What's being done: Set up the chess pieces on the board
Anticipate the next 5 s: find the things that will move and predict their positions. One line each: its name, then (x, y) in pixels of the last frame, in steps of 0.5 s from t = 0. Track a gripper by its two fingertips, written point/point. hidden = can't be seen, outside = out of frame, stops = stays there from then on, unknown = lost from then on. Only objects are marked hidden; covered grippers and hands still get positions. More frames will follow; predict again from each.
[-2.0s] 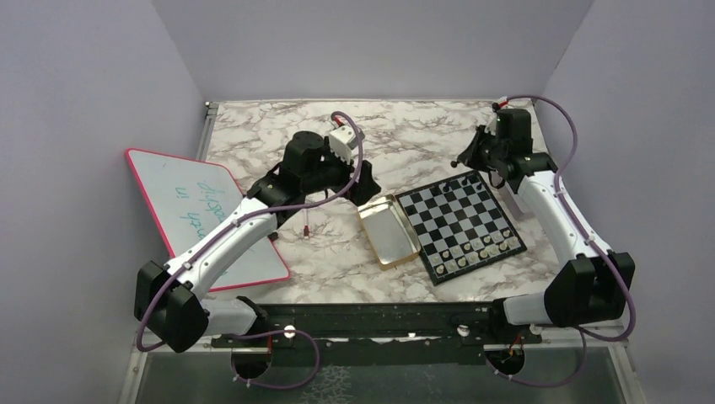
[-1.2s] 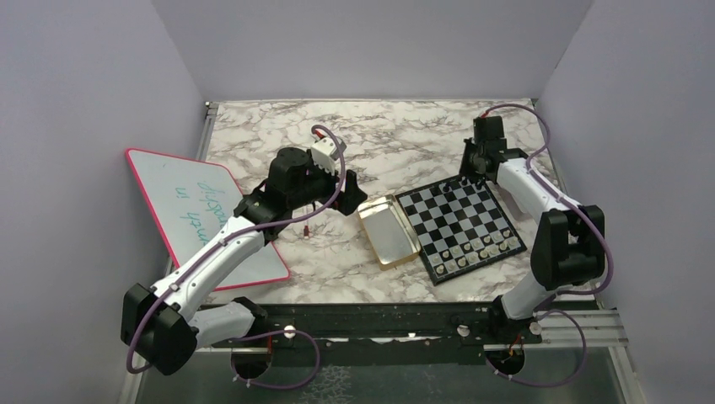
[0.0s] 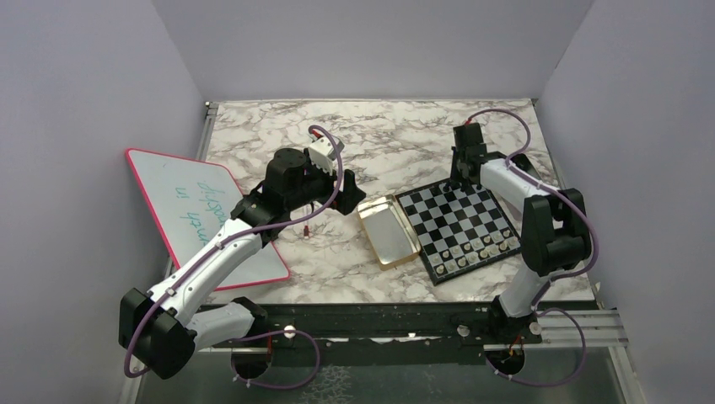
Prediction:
robot's right gripper: (460, 177)/(460, 177) (458, 178)/(459, 178) (457, 178)/(459, 179) (455, 174)/(459, 175) (457, 176)/(461, 176) (470, 158)/(475, 158) (517, 156)/(524, 159) stops

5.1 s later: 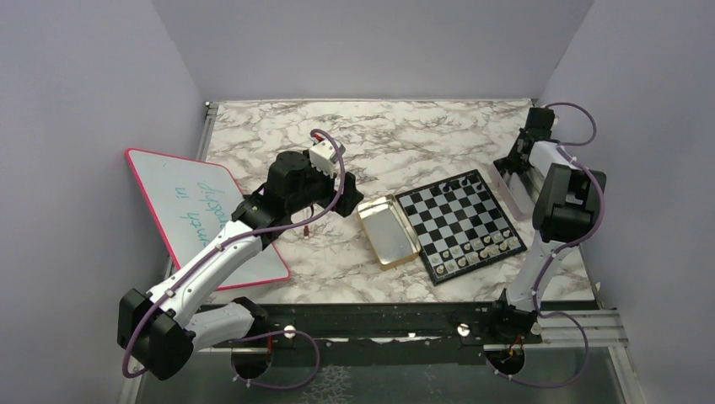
black chess piece: hidden hidden hidden hidden (473, 172) (469, 184) stops
robot's right gripper: (515, 160)/(519, 162) (514, 164)/(516, 165) (513, 160)/(515, 161) (511, 152)/(513, 153) (473, 169)/(475, 169) (471, 182)/(473, 183) stops

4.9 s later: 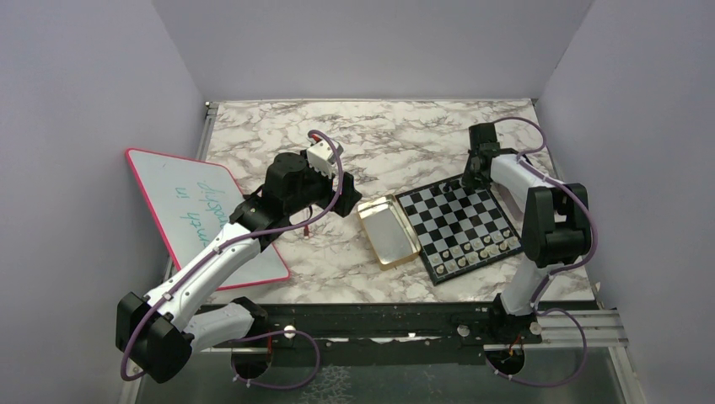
black chess piece: hidden hidden hidden hidden hidden hidden hidden hidden (481, 145) (439, 179) (413, 201)
robot's left gripper: (334, 178)/(361, 195) (334, 178)/(361, 195) (334, 178)/(361, 195) (334, 177)/(361, 194) (334, 177)/(361, 194) (334, 177)/(361, 194) (334, 177)/(361, 194) (333, 177)/(360, 194) (338, 175)/(363, 193) (368, 180)/(374, 209) (392, 197)/(385, 224)
robot's right gripper: (469, 185)/(473, 186) (469, 185)/(474, 187) (485, 166)/(491, 168) (518, 159)/(526, 164) (515, 166)/(524, 171) (514, 169)/(518, 172) (516, 171)/(518, 172) (520, 159)/(522, 160) (480, 148)/(482, 149) (429, 186)/(430, 186) (410, 209)/(411, 209)

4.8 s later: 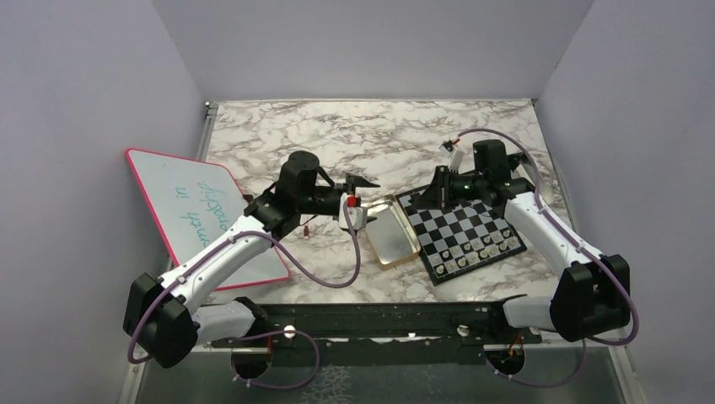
black chess piece: (414, 200) (410, 203) (409, 205) (408, 205) (412, 198) (416, 190) (420, 179) (419, 170) (414, 176) (408, 190) (407, 196)
robot's left gripper: (381, 188)/(378, 217) (409, 205)/(399, 228) (408, 206)/(399, 223) (405, 209)/(402, 215) (401, 202)/(401, 207) (403, 195)/(404, 199) (402, 189)/(409, 203) (384, 184)/(400, 211) (354, 180)/(373, 208) (341, 177)/(362, 206) (339, 175)/(360, 205)
robot's right gripper: (413, 205)/(414, 205) (407, 212)/(408, 212) (405, 215)/(406, 215) (404, 216)/(405, 216) (405, 204)/(405, 204) (408, 191)/(410, 191) (409, 183)/(411, 183) (419, 166)/(421, 166) (417, 173)/(419, 174) (406, 187)/(408, 187) (406, 192)/(408, 192)

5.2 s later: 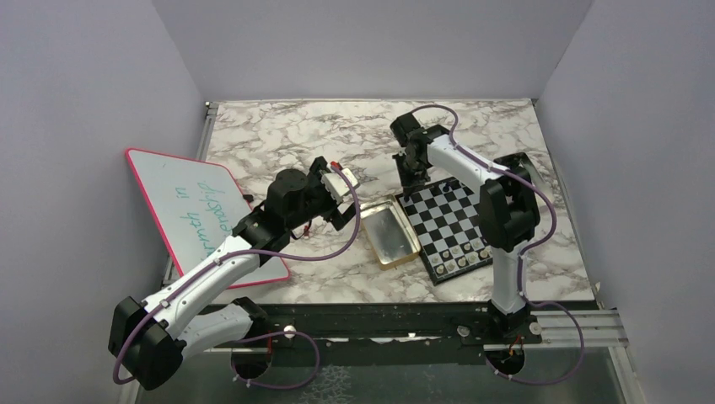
robot's left gripper: (339, 175)/(360, 205) (339, 175)/(360, 205) (339, 174)/(360, 204) (341, 175)/(362, 204) (348, 169)/(376, 186) (344, 177)/(372, 193) (337, 174)/(365, 190) stops
robot's right gripper: (406, 194)/(408, 194) (405, 195)/(408, 195) (402, 196)/(409, 195) (405, 187)/(413, 185) (425, 174)/(434, 173) (495, 158)/(504, 162) (531, 162)/(538, 167) (513, 167)/(519, 173) stops

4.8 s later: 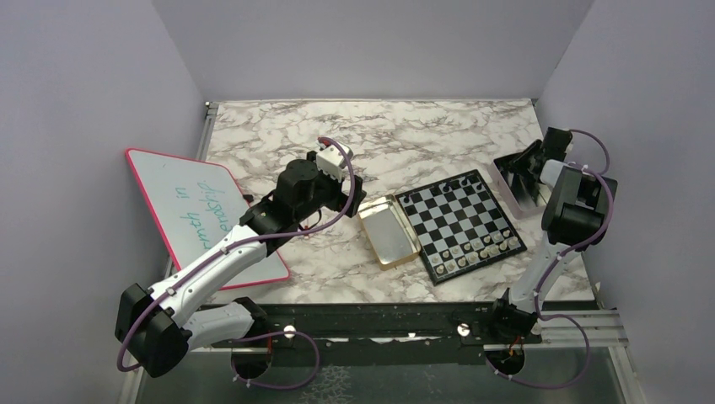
black chess piece: hidden hidden (510, 170) (507, 166) (483, 156) (445, 162) (419, 167) (414, 171) (414, 172) (414, 175) (412, 167)
robot's left gripper: (337, 175)/(365, 192) (337, 175)/(365, 192) (336, 175)/(364, 192) (335, 175)/(363, 192) (336, 178)/(362, 192) (360, 153)/(378, 159) (393, 152)/(404, 154) (409, 162)/(416, 163) (415, 166)/(416, 166) (415, 168)/(415, 168) (409, 155)/(409, 155)
robot's right gripper: (512, 163)/(517, 169) (513, 165)/(517, 169) (512, 171)/(515, 175) (508, 165)/(512, 168) (482, 156)/(487, 158) (437, 167)/(441, 165) (413, 177)/(417, 173) (413, 177)/(416, 172) (413, 178)/(416, 173) (411, 187)/(421, 175) (425, 195)/(450, 189)

